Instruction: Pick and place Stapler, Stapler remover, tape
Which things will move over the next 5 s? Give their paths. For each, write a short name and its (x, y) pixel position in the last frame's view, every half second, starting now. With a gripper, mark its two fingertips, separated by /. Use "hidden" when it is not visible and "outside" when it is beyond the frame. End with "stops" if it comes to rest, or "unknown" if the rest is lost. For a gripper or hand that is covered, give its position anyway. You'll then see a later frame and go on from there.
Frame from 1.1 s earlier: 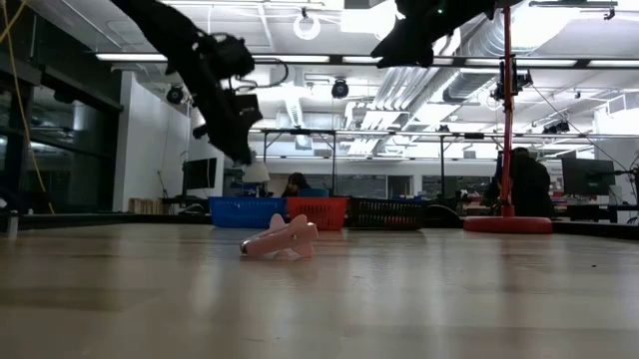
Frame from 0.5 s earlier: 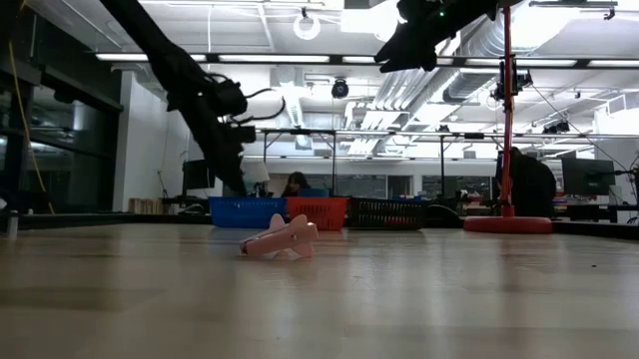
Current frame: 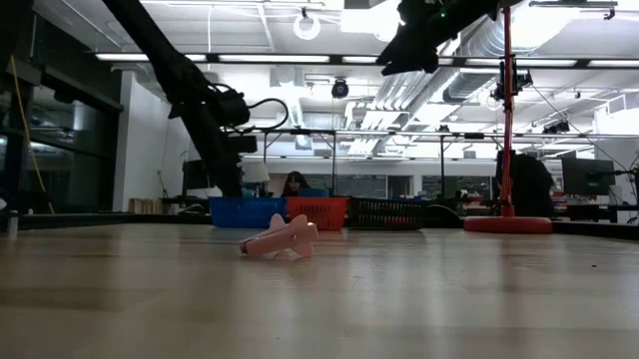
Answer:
pink airplane-shaped stapler: (282, 238) (282, 238) (282, 238) (282, 238) (282, 238) (282, 238) (282, 238) (282, 238) (282, 238) (292, 239) (299, 237)
robot's left gripper: (238, 203)/(240, 204) (239, 186)/(241, 186) (255, 154)/(254, 151) (270, 147)/(269, 142) (275, 136)/(280, 127) (278, 154)/(288, 141) (263, 167)/(274, 144) (261, 207)/(276, 187) (260, 233)/(269, 225) (274, 256)/(283, 256) (277, 261)/(277, 264)
robot's right gripper: (376, 64)/(382, 74) (383, 68)/(388, 78) (412, 55)/(416, 68) (422, 48)/(420, 71) (456, 68)/(451, 92) (488, 69)/(477, 95) (492, 92)/(483, 116) (492, 93)/(483, 117) (492, 94)/(483, 118) stops

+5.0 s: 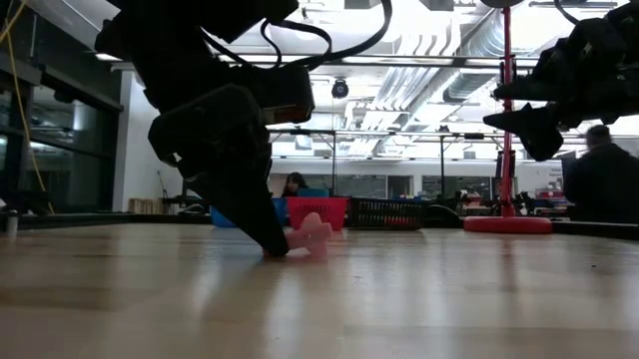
pink airplane-shaped stapler: (299, 237) (297, 230) (290, 171) (257, 152) (246, 164) (250, 185) hidden hidden hidden hidden hidden
robot's left gripper: (277, 261)/(277, 264) (281, 238)/(284, 240) (278, 177)/(281, 177) (245, 155)/(247, 156) (233, 163)/(234, 165) (239, 190)/(239, 192) (245, 194)/(245, 198) (262, 166)/(263, 167) (276, 74)/(279, 71) (232, 34)/(236, 34) (190, 66)/(181, 59)

